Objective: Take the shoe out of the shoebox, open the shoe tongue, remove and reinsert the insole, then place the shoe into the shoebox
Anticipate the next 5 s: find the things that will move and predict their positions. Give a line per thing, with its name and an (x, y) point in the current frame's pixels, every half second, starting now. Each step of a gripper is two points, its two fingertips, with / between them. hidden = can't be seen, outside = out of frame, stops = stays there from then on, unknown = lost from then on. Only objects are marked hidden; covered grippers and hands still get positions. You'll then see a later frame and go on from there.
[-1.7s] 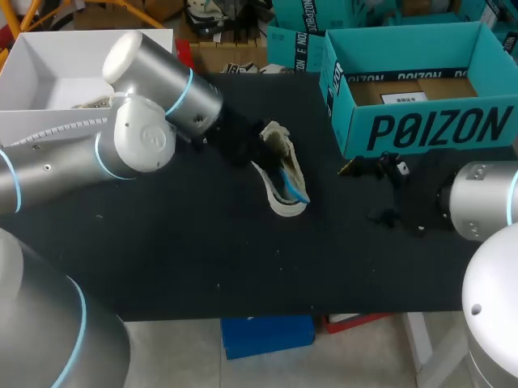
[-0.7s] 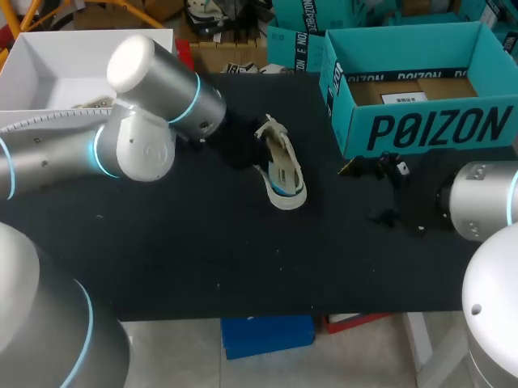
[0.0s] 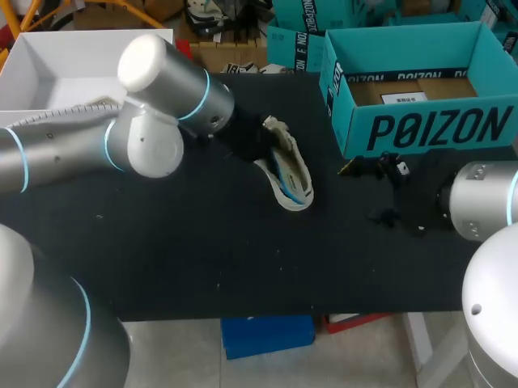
white sneaker: (280, 163) (280, 163) (280, 163) (280, 163) (280, 163) (276, 165) (269, 168) (263, 171) stops
white and blue insole: (287, 171) (287, 171) (287, 171) (287, 171) (287, 171) (279, 174) (268, 177) (256, 181) (254, 182) (256, 181) (259, 178)
robot's left gripper: (280, 145)/(276, 150) (295, 138)/(273, 164) (283, 138)/(257, 166) (268, 147)/(248, 166) (275, 144)/(262, 155) (271, 150)/(270, 151) (253, 160)/(252, 161) (253, 154)/(248, 157) (275, 159)/(247, 176) (267, 172)/(244, 188) (260, 179)/(258, 181)

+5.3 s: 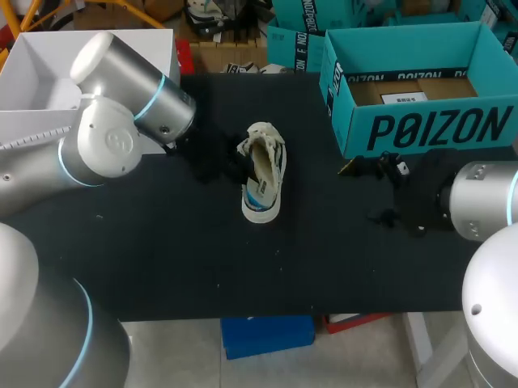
robot's left gripper: (261, 177)/(259, 178) (261, 172)/(259, 174) (262, 166)/(261, 168) (258, 178)/(256, 180) (268, 160)/(249, 178) (271, 156)/(247, 177) (273, 160)/(251, 181) (273, 165)/(256, 181) (273, 164)/(255, 178) (270, 161)/(253, 172) (267, 159)/(251, 172)

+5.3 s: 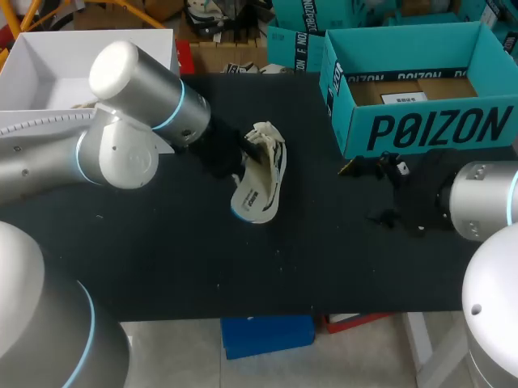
white and blue insole: (254, 187) (253, 188) (252, 189) (251, 191) (253, 190) (254, 188) (256, 187) (256, 181) (256, 176) (256, 175) (260, 172)
robot's left gripper: (263, 158)/(252, 167) (265, 164)/(264, 166) (257, 165)/(256, 167) (255, 172)/(254, 174) (258, 170)/(257, 171) (258, 170)/(257, 171) (256, 167)/(255, 168) (256, 160)/(255, 161) (260, 155)/(258, 156) (273, 154)/(258, 168) (264, 169)/(262, 171)

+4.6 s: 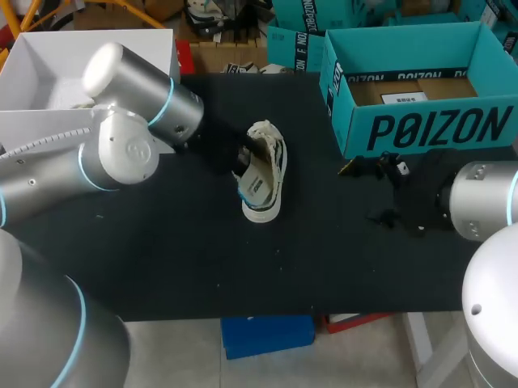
white sneaker: (262, 171) (263, 171) (263, 171) (265, 167) (266, 166) (267, 167) (268, 167) stops
white and blue insole: (257, 175) (261, 171) (261, 171) (263, 167) (261, 160) (265, 161) (269, 162) (273, 167) (277, 171) stops
robot's left gripper: (270, 158)/(259, 169) (264, 170)/(262, 171) (262, 170)/(260, 171) (265, 163)/(263, 164) (261, 154)/(259, 155) (271, 158)/(270, 159) (271, 156)/(269, 158) (282, 156)/(279, 159) (278, 158)/(271, 168) (279, 169)/(278, 170) (276, 163)/(274, 165)

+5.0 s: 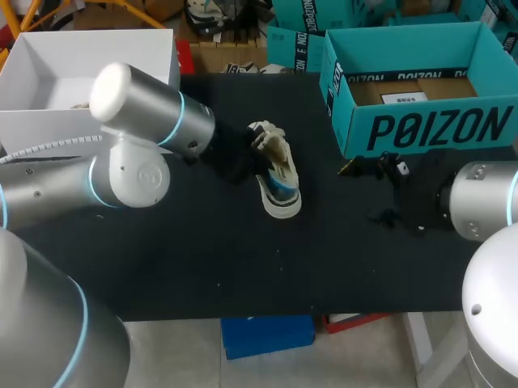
robot's left gripper: (276, 163)/(274, 165) (279, 173)/(277, 174) (290, 157)/(268, 178) (285, 170)/(276, 179) (280, 177)/(280, 178) (278, 176)/(277, 177) (287, 171)/(277, 179) (291, 161)/(269, 177) (274, 181)/(274, 182) (278, 182)/(278, 182) (283, 191)/(283, 191)

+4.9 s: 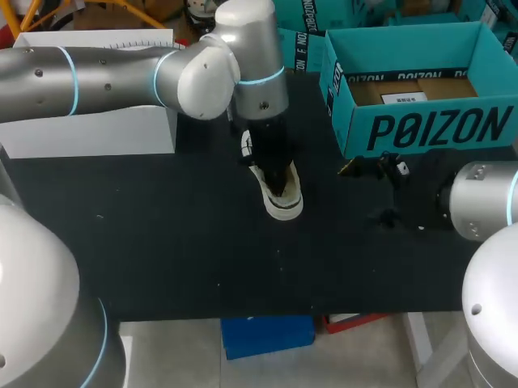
robot's left gripper: (283, 189)/(283, 189) (287, 187)/(287, 187) (273, 167)/(271, 167) (270, 152)/(240, 162) (262, 134)/(245, 144) (258, 127)/(258, 128) (274, 127)/(274, 127) (272, 133)/(272, 133) (272, 143)/(272, 143) (260, 133)/(260, 133) (272, 134)/(272, 134)

